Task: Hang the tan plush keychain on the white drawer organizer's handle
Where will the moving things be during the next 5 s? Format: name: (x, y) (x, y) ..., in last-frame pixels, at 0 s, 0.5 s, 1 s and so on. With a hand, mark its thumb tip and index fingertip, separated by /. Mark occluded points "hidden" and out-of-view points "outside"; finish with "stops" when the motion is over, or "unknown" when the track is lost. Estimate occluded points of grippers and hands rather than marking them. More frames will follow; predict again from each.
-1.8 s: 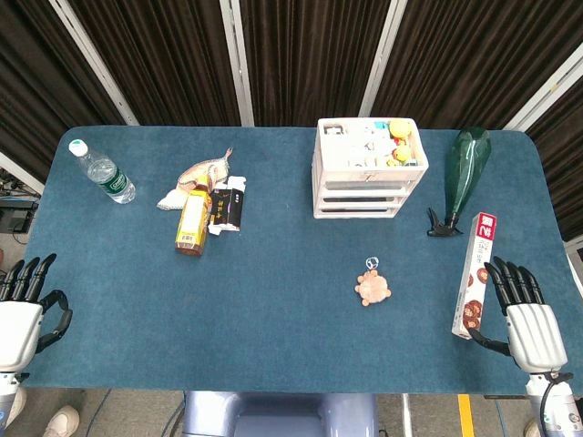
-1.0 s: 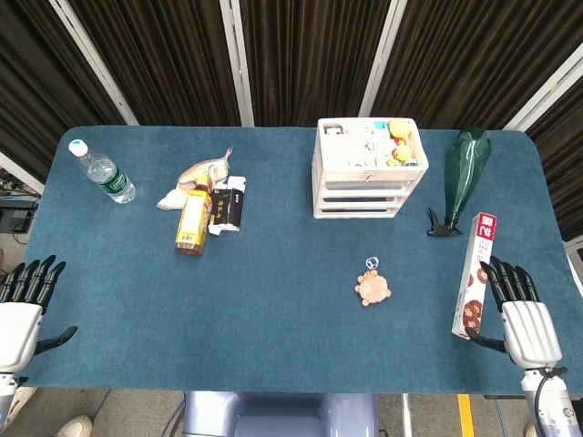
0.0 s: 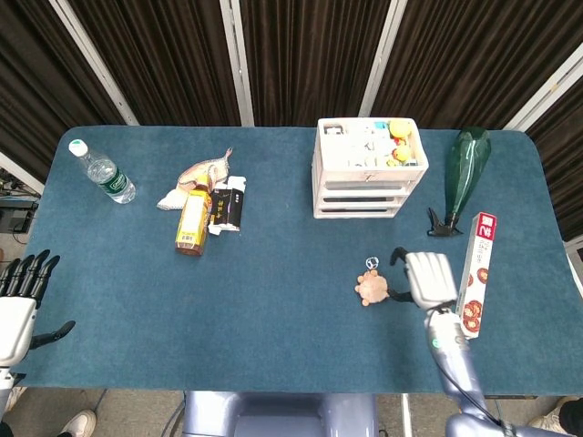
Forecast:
tan plush keychain: (373, 285) (373, 285) (373, 285) (375, 283) (396, 270) (398, 268) stops
right robot hand: (386, 290)/(392, 264) (370, 287)/(375, 260) (356, 286)/(361, 257) (361, 288)/(370, 257) (398, 274)/(407, 241) (384, 271)/(389, 246) (377, 268)/(380, 251) (374, 265)/(377, 254) stops

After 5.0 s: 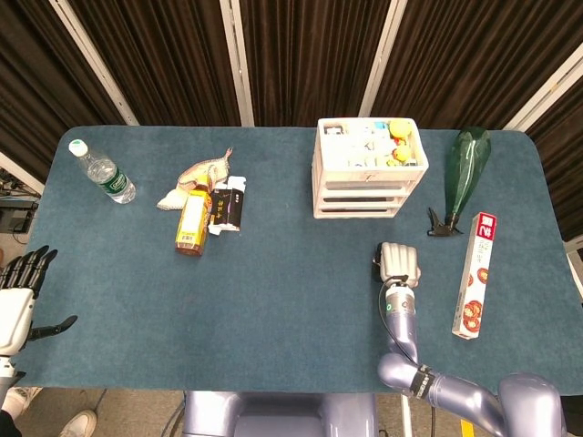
tan plush keychain: (401, 269) (398, 268) (377, 247) (371, 229) (369, 216) (365, 207) (362, 202) (362, 201) (360, 200) (362, 200) (365, 201)
right robot hand: (374, 263)/(376, 259) (373, 262)/(373, 256) (376, 244)/(378, 240) (379, 223)/(382, 219) (375, 205)/(379, 202) (370, 195)/(373, 192) (367, 188)/(370, 184) (366, 185)/(370, 183) (367, 184)/(370, 181) stops

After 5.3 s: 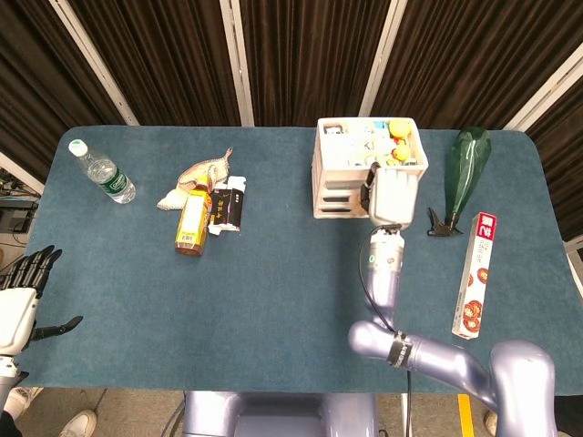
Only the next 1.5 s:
right robot hand: (364, 186)/(367, 184) (355, 189)/(360, 183) (348, 203)/(357, 175) (392, 239)/(410, 176)

